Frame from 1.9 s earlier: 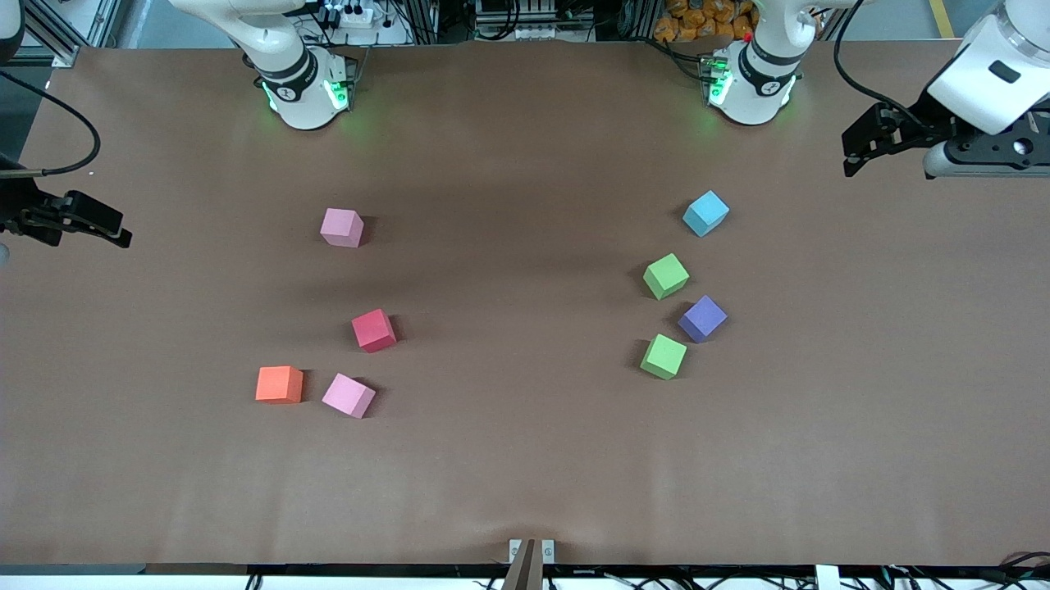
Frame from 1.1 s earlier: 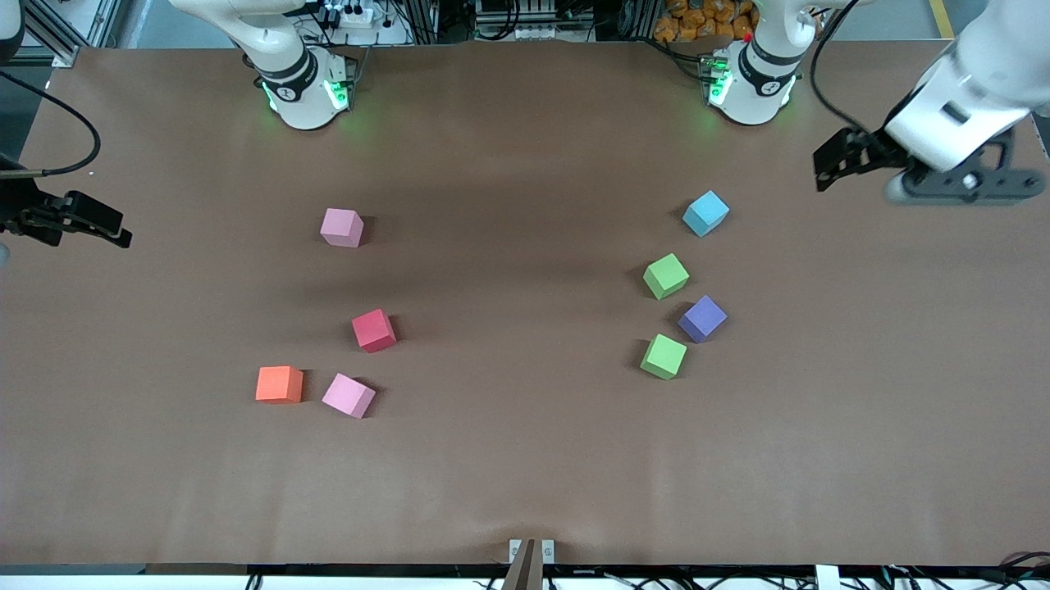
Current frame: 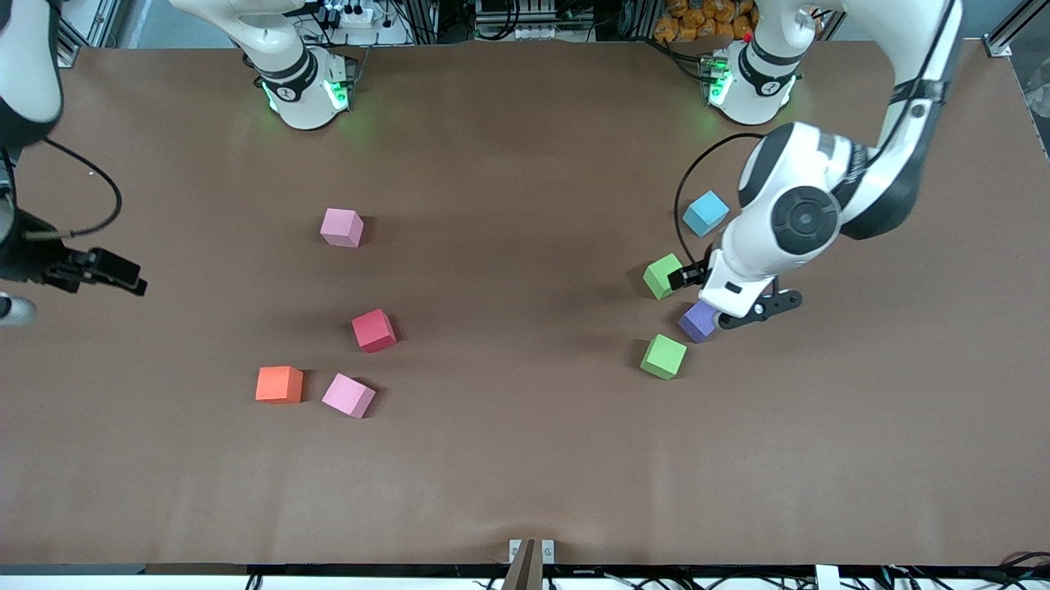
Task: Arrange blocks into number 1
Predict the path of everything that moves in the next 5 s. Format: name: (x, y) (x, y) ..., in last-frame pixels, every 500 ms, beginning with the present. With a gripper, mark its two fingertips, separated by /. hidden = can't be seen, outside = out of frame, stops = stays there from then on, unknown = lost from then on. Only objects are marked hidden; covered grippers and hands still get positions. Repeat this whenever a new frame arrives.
green block: (666, 275) (666, 275) (666, 275) (666, 275) (666, 275) (664, 275) (652, 275) (624, 264) (570, 232) (530, 208) (513, 203)
orange block: (279, 385) (279, 385) (279, 385) (279, 385) (279, 385) (279, 385) (279, 385) (277, 386) (264, 390) (243, 389) (266, 358)
robot's left gripper: (681, 284)/(728, 267) (669, 285)/(707, 263) (666, 286)/(701, 263) (657, 287)/(691, 265) (650, 284)/(684, 263) (648, 281)/(675, 264) (647, 278)/(669, 265) (612, 264)/(636, 254) (547, 219)/(574, 213) (510, 196)/(536, 194) (496, 194)/(522, 193)
robot's right gripper: (83, 289)/(143, 291) (119, 350)/(175, 353) (174, 394)/(224, 397) (219, 382)/(264, 386) (238, 379)/(281, 381) (246, 381)/(289, 384) (253, 383)/(294, 385) (265, 385)/(292, 386) (251, 393)/(278, 395) (225, 387)/(255, 391) (256, 355)/(284, 361)

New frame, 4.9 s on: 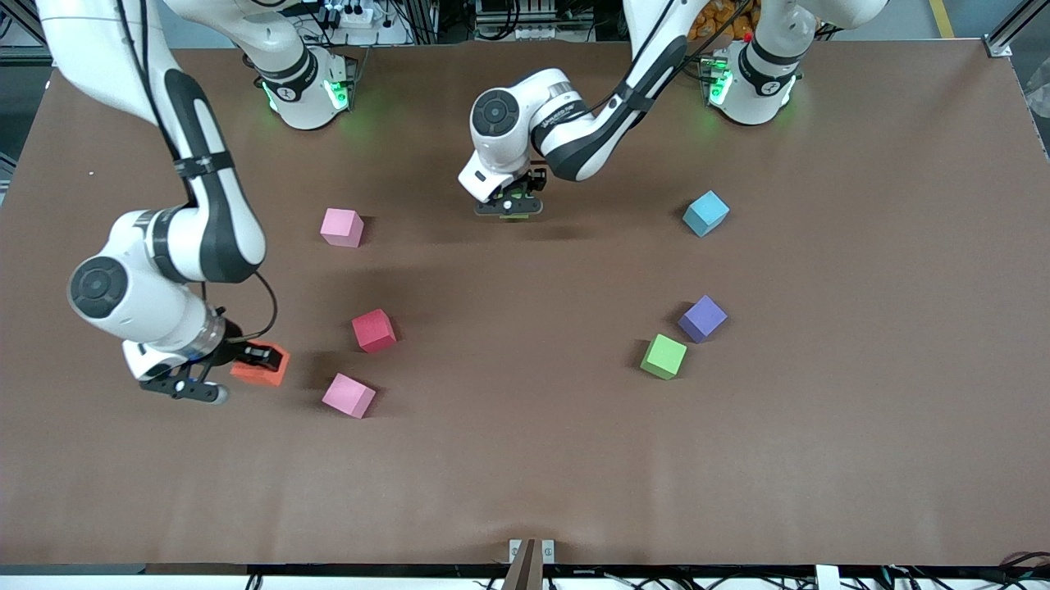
green block: (515, 205) (507, 197) (504, 212) (502, 228) (500, 234) (500, 234) (500, 234) (500, 234) hidden hidden (500, 234)
orange block: (259, 364) (288, 339) (301, 328) (314, 316) (337, 309) (388, 299) (447, 294) (480, 290) (495, 279) (499, 268) (498, 263)
robot's left gripper: (499, 193)/(524, 192) (491, 185)/(516, 185) (491, 203)/(516, 205) (488, 227)/(513, 229) (477, 227)/(518, 230) (510, 268)/(554, 259) (606, 334)/(650, 317) (678, 348)/(720, 328) (694, 333)/(731, 311) (691, 325)/(725, 299) (691, 324)/(723, 297)
robot's right gripper: (247, 361)/(276, 366) (275, 334)/(302, 341) (298, 312)/(324, 320) (305, 306)/(332, 314) (317, 304)/(344, 311) (376, 289)/(404, 296) (439, 284)/(466, 292) (470, 286)/(497, 290) (488, 270)/(515, 273) (484, 266)/(511, 269) (485, 257)/(511, 260)

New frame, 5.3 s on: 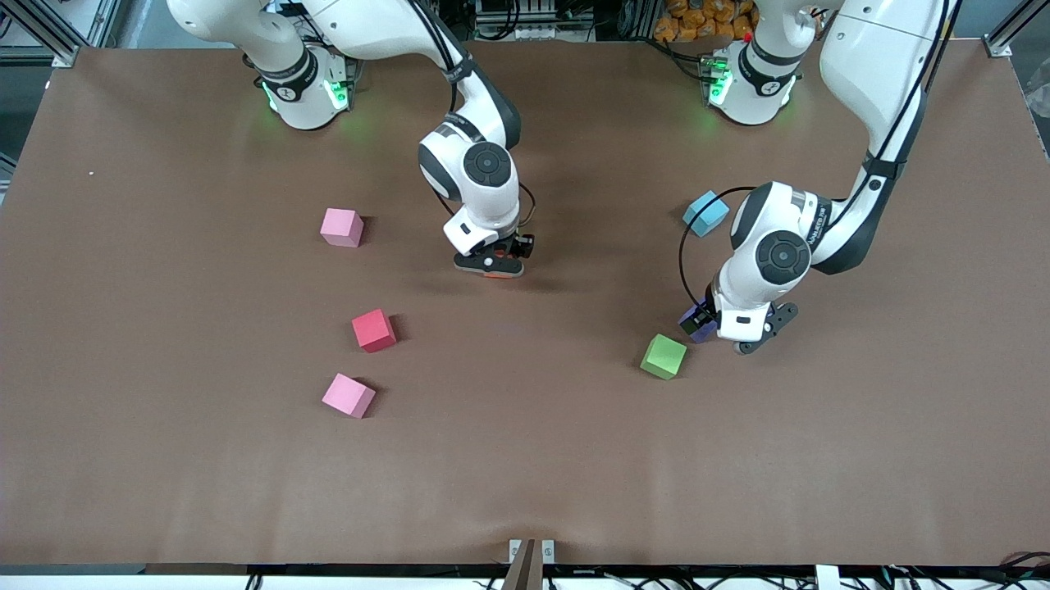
purple block: (704, 318) (702, 319) (700, 319) (697, 316) (681, 303) (605, 242) (538, 185) (515, 175) (511, 187) (508, 197) (505, 201)
robot's left gripper: (691, 326)/(723, 298) (690, 328)/(722, 301) (687, 331)/(718, 304) (690, 328)/(711, 310) (677, 313)/(699, 297) (586, 244)/(612, 232) (512, 172)/(538, 164) (493, 171)/(519, 166) (489, 182)/(514, 179) (495, 195)/(520, 193) (491, 201)/(516, 200)
robot's right gripper: (485, 255)/(514, 259) (472, 259)/(514, 265) (383, 296)/(423, 313) (310, 327)/(351, 345) (326, 324)/(355, 355) (335, 319)/(359, 354) (339, 319)/(360, 354) (349, 323)/(368, 358) (351, 313)/(372, 347) (359, 306)/(382, 339) (363, 312)/(381, 339)

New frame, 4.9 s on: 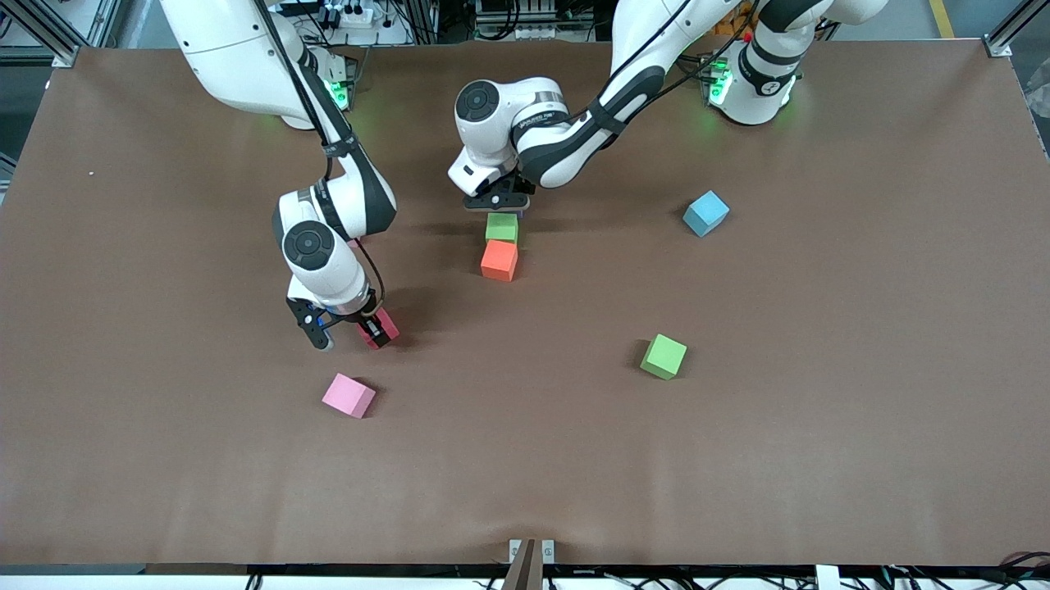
red block: (377, 329) (375, 329) (366, 327) (357, 325) (351, 329) (357, 333) (400, 340) (460, 338) (489, 316) (492, 305) (501, 295)
robot's left gripper: (493, 199)/(519, 198) (490, 204)/(516, 203) (491, 206)/(516, 205) (489, 205)/(517, 205) (480, 203)/(519, 202) (482, 200)/(526, 196) (558, 281)/(602, 263) (637, 335)/(674, 305) (649, 364)/(676, 327) (652, 372)/(673, 332) (652, 372)/(672, 333)
robot's right gripper: (362, 311)/(382, 339) (365, 317)/(380, 338) (356, 317)/(374, 336) (346, 318)/(370, 331) (337, 324)/(366, 331) (340, 328)/(369, 335) (384, 336)/(413, 341) (444, 336)/(474, 337) (476, 314)/(505, 313) (478, 303)/(506, 303) (488, 293)/(515, 292)

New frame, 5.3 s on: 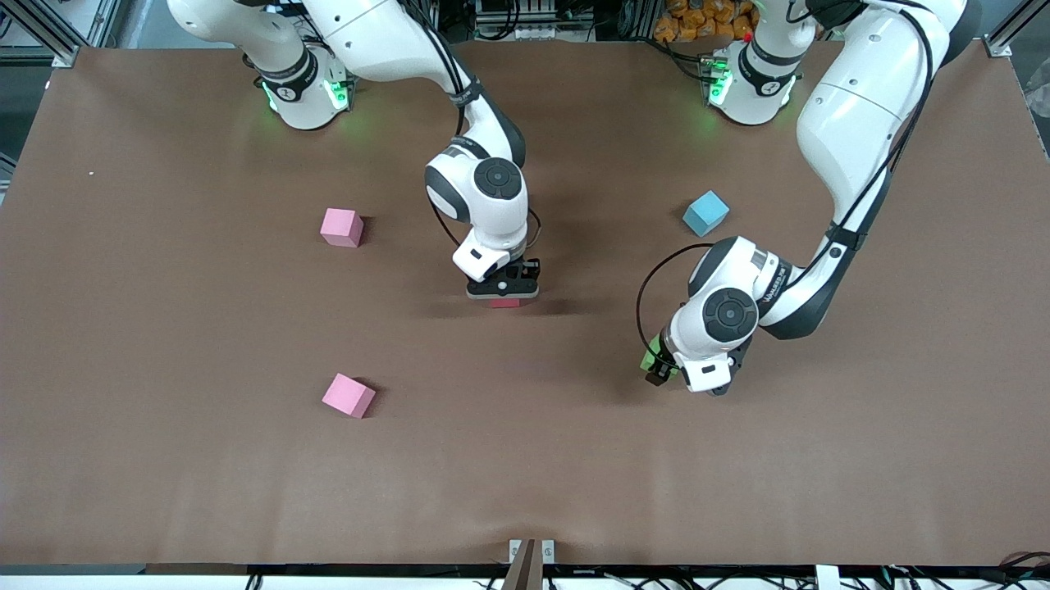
green block: (663, 356) (663, 356) (663, 356) (657, 353) (641, 349) hidden (476, 155) (485, 151) (492, 162) (497, 170) (500, 174)
robot's left gripper: (654, 371)/(673, 333) (654, 372)/(673, 334) (651, 373)/(668, 336) (653, 368)/(665, 343) (597, 344)/(615, 322) (495, 230)/(520, 216) (459, 148)/(485, 142) (470, 148)/(496, 146) (478, 164)/(504, 163) (483, 168)/(508, 168) (487, 176)/(512, 176)
robot's right gripper: (490, 291)/(518, 290) (489, 290)/(517, 290) (483, 291)/(516, 290) (457, 300)/(501, 303) (339, 343)/(380, 361) (258, 364)/(295, 387) (167, 338)/(217, 349) (117, 319)/(174, 323) (76, 277)/(136, 284) (66, 277)/(131, 281) (66, 266)/(130, 274)

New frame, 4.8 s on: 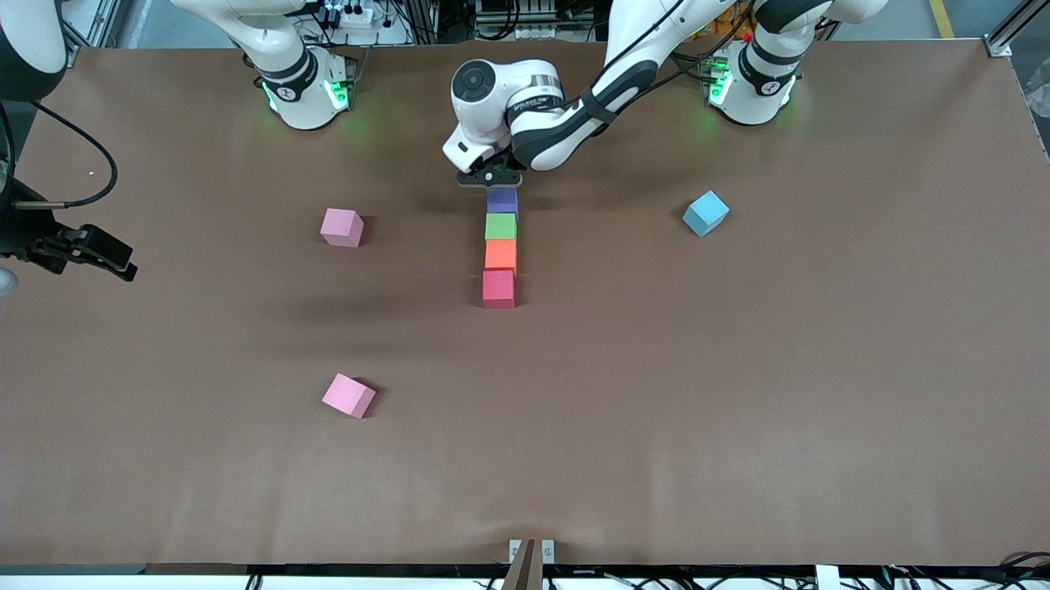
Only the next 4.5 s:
robot's left gripper: (486, 173)/(511, 173) (486, 177)/(511, 177) (489, 183)/(514, 182) (491, 182)/(516, 182) (493, 181)/(518, 181) (486, 179)/(524, 179) (488, 175)/(531, 173) (534, 239)/(584, 232) (600, 269)/(654, 262) (683, 272)/(741, 265)

